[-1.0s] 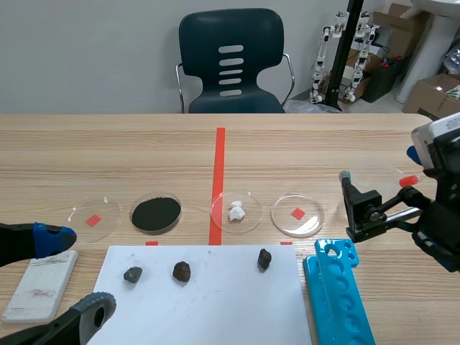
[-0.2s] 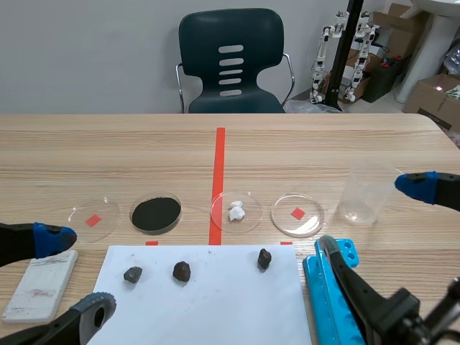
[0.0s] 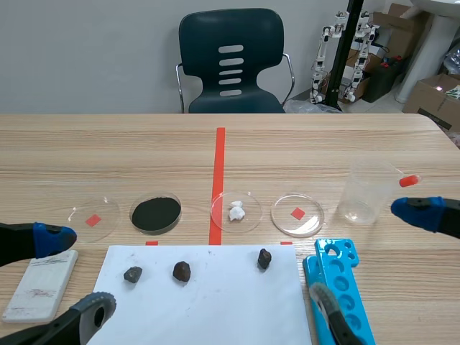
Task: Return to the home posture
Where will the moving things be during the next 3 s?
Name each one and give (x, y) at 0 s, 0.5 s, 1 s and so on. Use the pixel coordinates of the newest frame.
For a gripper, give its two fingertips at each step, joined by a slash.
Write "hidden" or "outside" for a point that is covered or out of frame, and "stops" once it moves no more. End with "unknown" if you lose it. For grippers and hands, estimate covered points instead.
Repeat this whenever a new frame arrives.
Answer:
robot's right gripper: (326, 291)/(402, 214) (330, 308)/(409, 221) stops

